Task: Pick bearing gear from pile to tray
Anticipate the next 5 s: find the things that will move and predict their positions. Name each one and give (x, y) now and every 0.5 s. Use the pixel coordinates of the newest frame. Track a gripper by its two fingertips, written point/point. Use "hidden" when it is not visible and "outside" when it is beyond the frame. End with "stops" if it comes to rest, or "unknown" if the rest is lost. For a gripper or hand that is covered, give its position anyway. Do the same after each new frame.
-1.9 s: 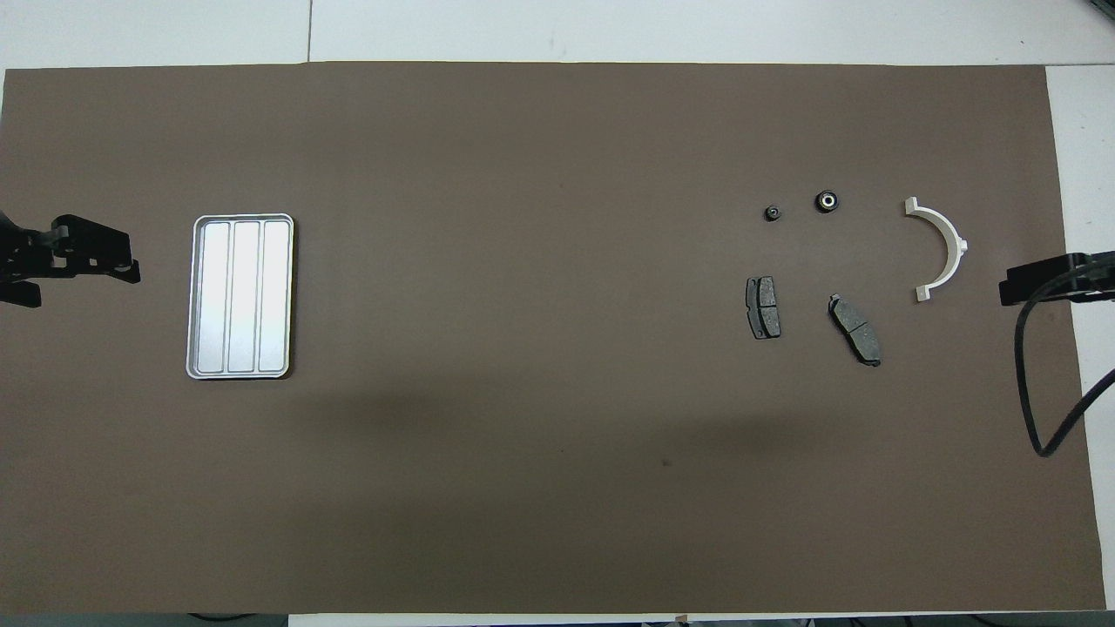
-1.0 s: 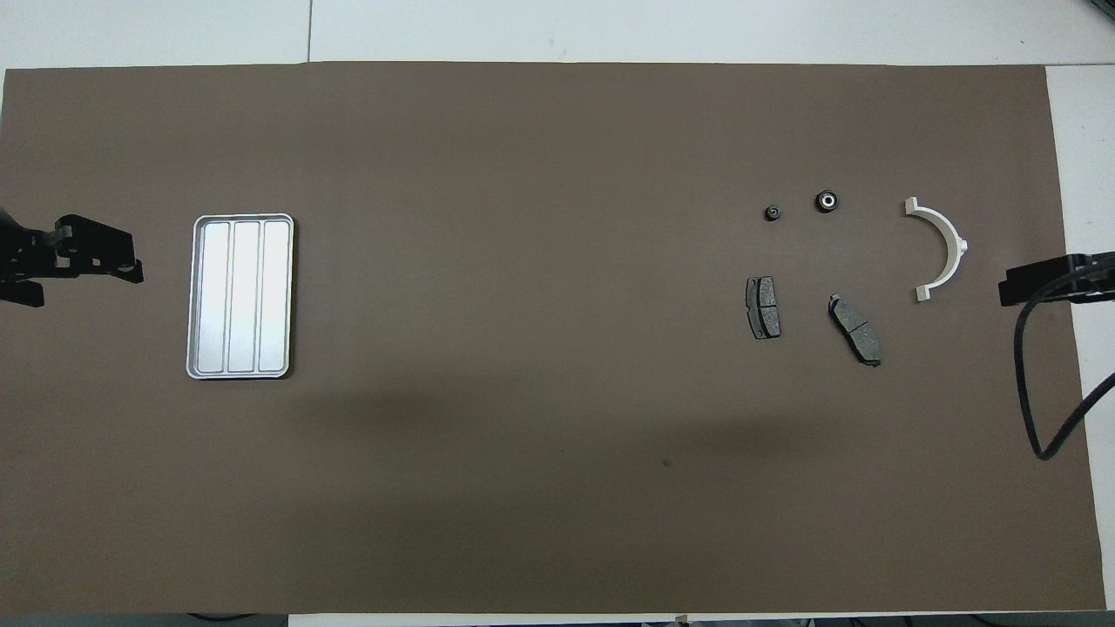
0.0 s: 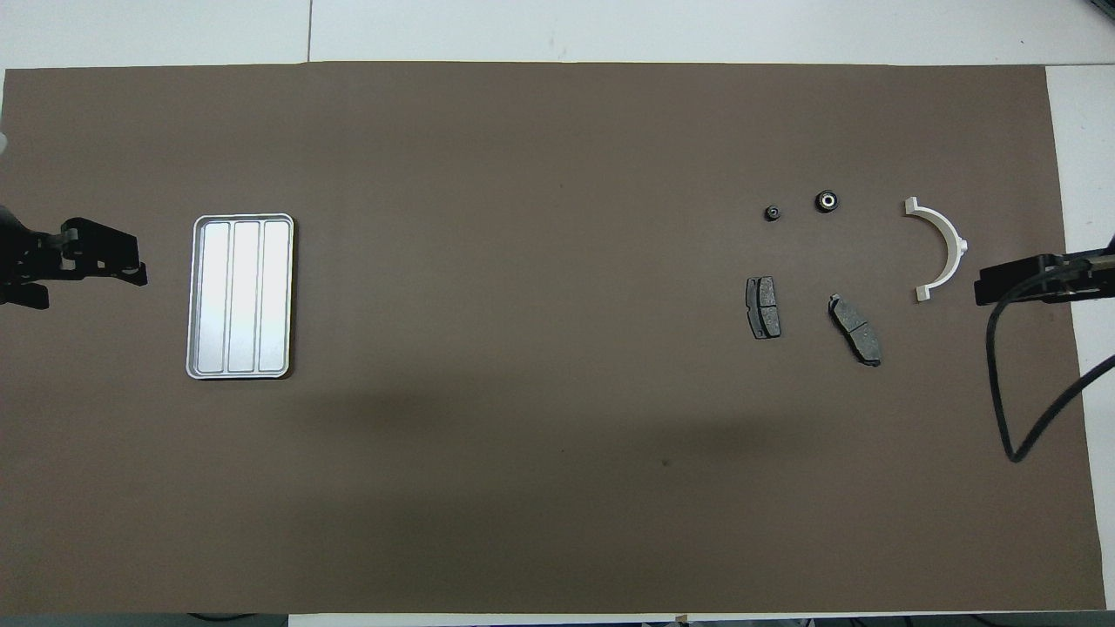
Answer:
robot's left gripper: (134, 274)/(41, 297) (148, 276)/(56, 298) (186, 284)/(97, 309) (192, 294)/(104, 319) stops
robot's right gripper: (1080, 287)/(977, 291) (908, 255)/(823, 256) (854, 231)/(788, 225) (842, 223)/(778, 215) (820, 214)/(759, 207) (808, 215)/(754, 206) (798, 217)/(757, 209) (782, 213)/(764, 209) (790, 214)/(775, 211) (794, 222)/(774, 220) (607, 303)/(588, 293)

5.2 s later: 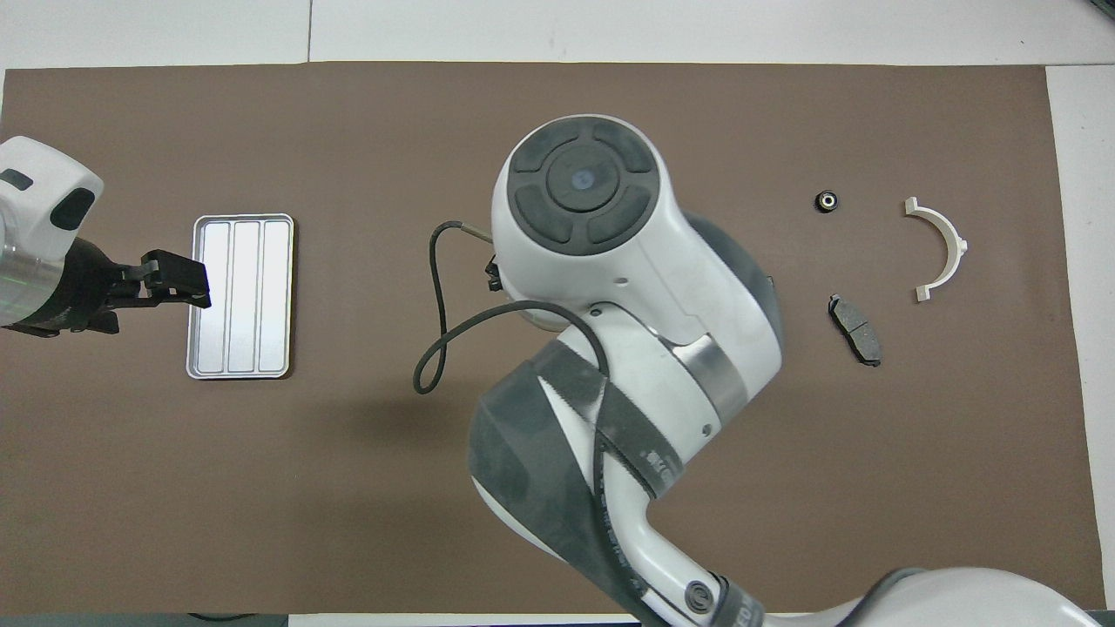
robot's left gripper: (198, 295)/(112, 320) (201, 295)/(114, 320) (202, 300)/(116, 324) (202, 299)/(117, 324) (203, 295)/(117, 321) (388, 278)/(318, 311) (525, 292)/(470, 323) (520, 296)/(472, 324) (520, 307)/(477, 331) (523, 312)/(485, 333) (508, 322)/(495, 329)
robot's right gripper: (561, 316)/(543, 305) (521, 331)/(507, 322) (509, 328)/(496, 319) (515, 327)/(502, 319) (560, 304)/(512, 270) (739, 223)/(665, 203) (880, 191)/(806, 186) (881, 194)/(816, 190) (859, 199)/(799, 194) (865, 199)/(806, 194) (853, 204)/(805, 199)

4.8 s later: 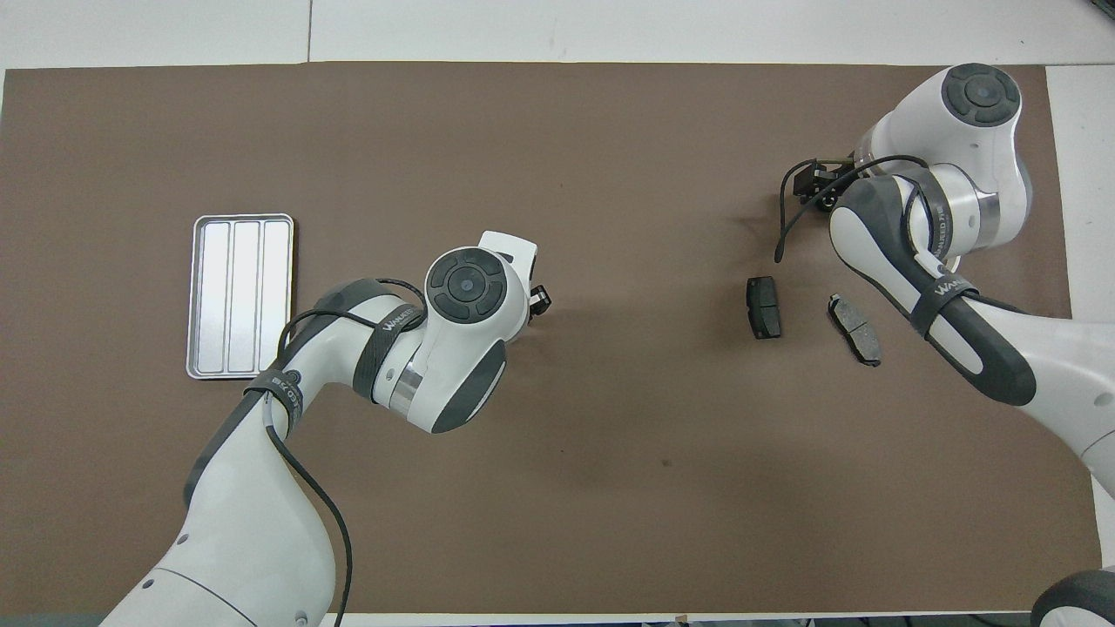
larger silver-centred bearing gear: (826, 202) (826, 202) (826, 200) hidden hidden hidden hidden hidden (507, 326) stops
robot's left gripper: (518, 315)/(489, 331) (482, 311)/(468, 319) (309, 303)/(292, 307) (245, 310)/(229, 313) (233, 322)/(217, 325) (242, 330)/(227, 332) (255, 323)/(212, 330) (271, 298)/(209, 310) (302, 289)/(240, 304) (354, 281)/(294, 304) (505, 278)/(451, 307)
robot's right gripper: (862, 204)/(804, 198) (842, 202)/(815, 199) (841, 201)/(818, 199) (850, 208)/(824, 207) (749, 253)/(718, 246) (550, 320)/(525, 304) (520, 327)/(500, 313) (515, 325)/(496, 313) (520, 325)/(495, 308) (587, 267)/(535, 230) (723, 210)/(656, 195)

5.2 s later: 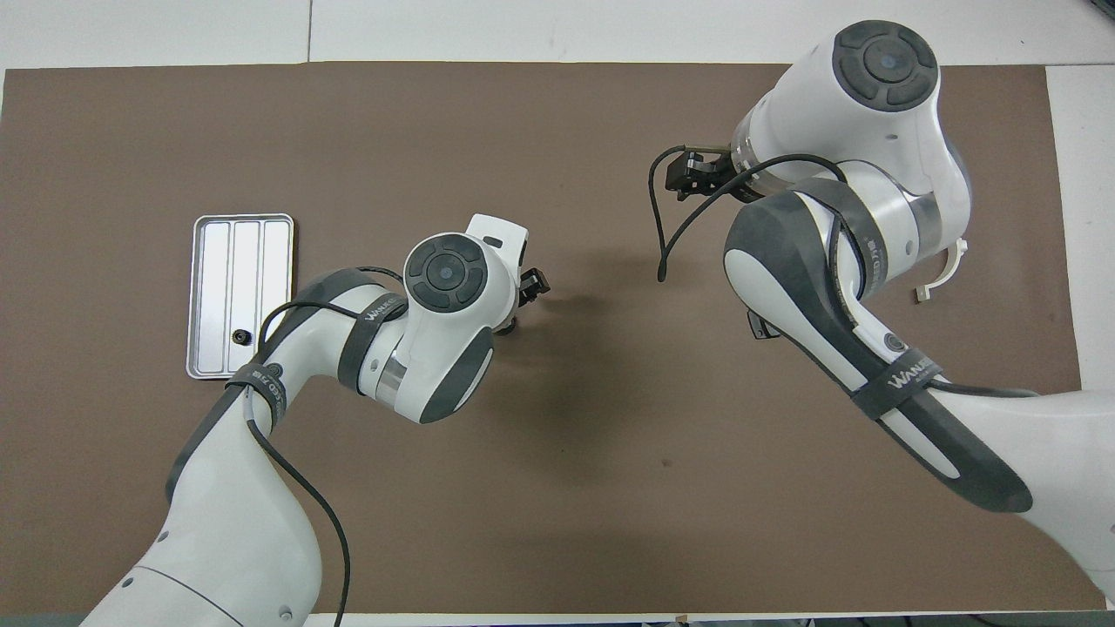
larger silver-centred bearing gear: (507, 326) hidden hidden hidden hidden (235, 258) (236, 264) (241, 273) stops
robot's left gripper: (523, 291)/(470, 319) (524, 307)/(480, 329) (518, 309)/(483, 328) (499, 311)/(480, 322) (317, 266)/(294, 275) (241, 253)/(217, 259) (240, 256)/(218, 261) (249, 267)/(228, 272) (249, 250)/(193, 263) (168, 269)/(88, 288) (123, 291)/(37, 314)
robot's right gripper: (751, 203)/(683, 192) (792, 191)/(721, 186) (938, 192)/(858, 198) (1032, 224)/(936, 229) (1071, 270)/(970, 273) (1077, 286)/(974, 289) (1072, 283)/(971, 285) (1068, 272)/(969, 274) (1070, 271)/(971, 272) (1063, 286)/(965, 287) (1065, 289)/(967, 290)

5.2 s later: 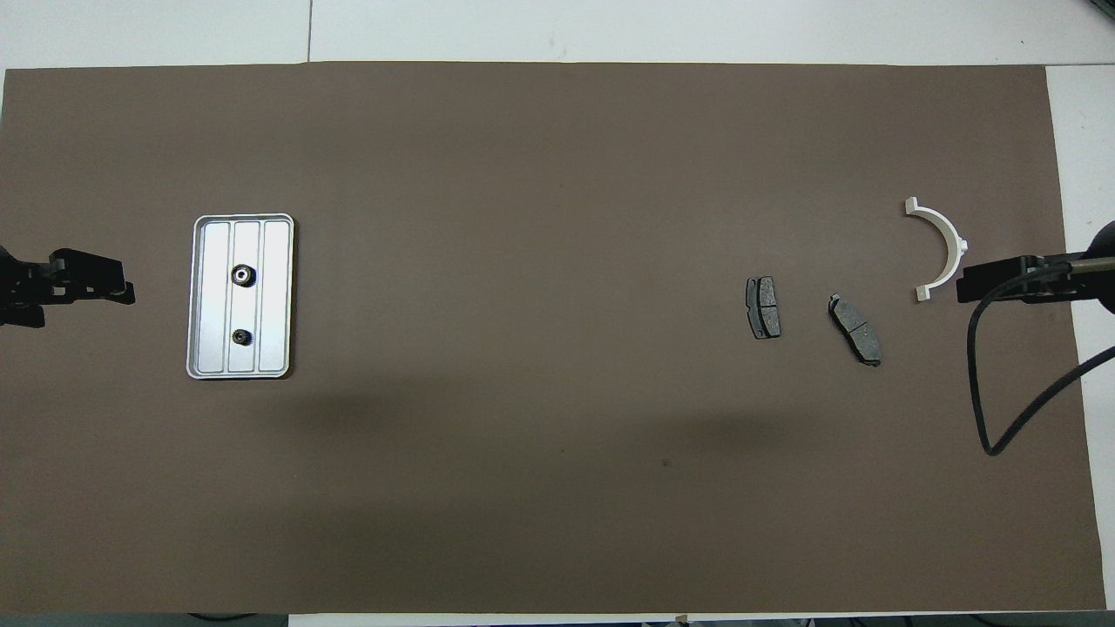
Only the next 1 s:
robot's left gripper: (124, 286)/(37, 307) (124, 280)/(36, 301) (104, 270)/(12, 292)

